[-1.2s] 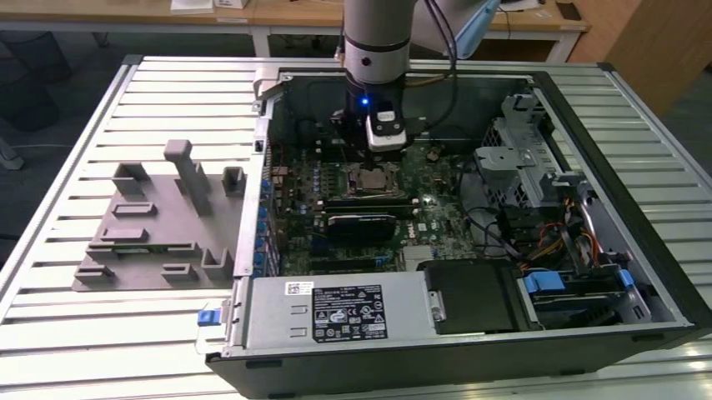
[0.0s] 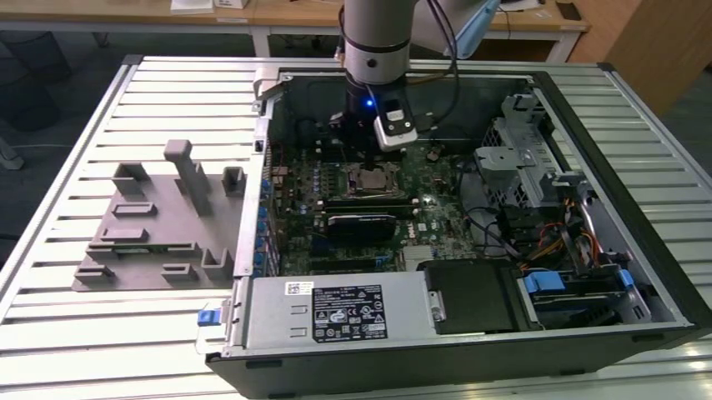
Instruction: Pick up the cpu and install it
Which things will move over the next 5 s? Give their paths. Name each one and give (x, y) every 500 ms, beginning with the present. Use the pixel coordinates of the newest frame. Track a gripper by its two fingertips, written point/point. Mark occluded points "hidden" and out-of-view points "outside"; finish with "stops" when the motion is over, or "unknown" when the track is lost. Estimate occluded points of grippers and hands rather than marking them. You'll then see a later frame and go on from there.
gripper: (369, 172)/(369, 171) (369, 172)/(369, 172) (369, 173)/(368, 173) (369, 173)/(368, 173) (367, 173)/(366, 173) (365, 175)/(365, 175) (364, 178)/(364, 178) (360, 178)/(360, 178) (358, 179)/(358, 179) stops

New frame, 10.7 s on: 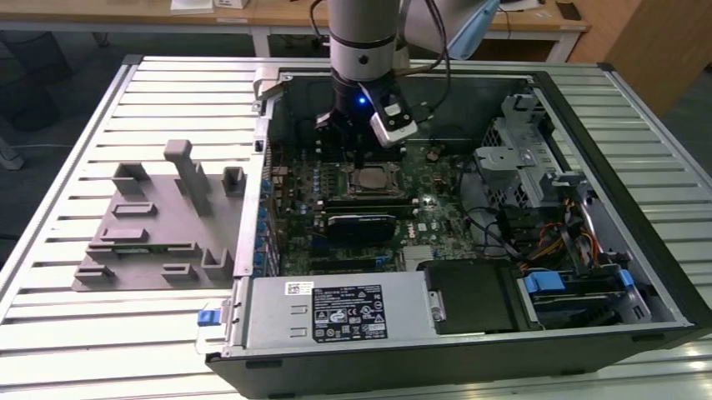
gripper: (360, 170)/(360, 170) (371, 169)/(370, 169) (377, 169)/(376, 169) (378, 165)/(377, 165) (378, 164)/(377, 164) (378, 164)/(377, 164) (378, 164)/(377, 164) (372, 164)/(372, 164) (359, 164)/(359, 164) (345, 164)/(345, 164) (337, 163)/(336, 163)

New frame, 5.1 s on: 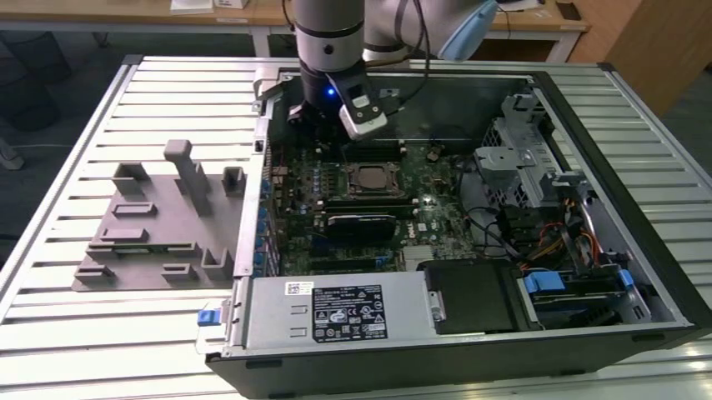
metal CPU socket locking lever: (340, 151) (340, 151) (340, 151) (340, 151) (341, 151) (342, 150) (343, 150) (344, 149) (353, 152) (364, 155) (366, 156)
gripper: (336, 162)/(336, 162) (334, 157)/(333, 157) (328, 154)/(328, 154) (327, 149)/(327, 149) (327, 145)/(327, 145) (327, 144)/(327, 144) (328, 144)/(328, 144) (333, 144)/(332, 144) (340, 144)/(339, 144) (352, 144)/(352, 144) (357, 144)/(357, 144)

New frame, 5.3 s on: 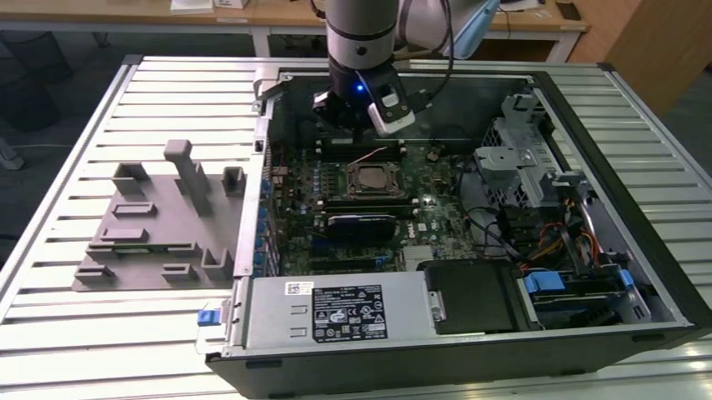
gripper: (357, 144)/(357, 144) (358, 146)/(358, 146) (360, 147)/(360, 147) (361, 149)/(361, 149) (363, 151)/(362, 151) (364, 152)/(364, 152) (365, 153)/(365, 153) (368, 154)/(368, 154) (373, 155)/(372, 155) stops

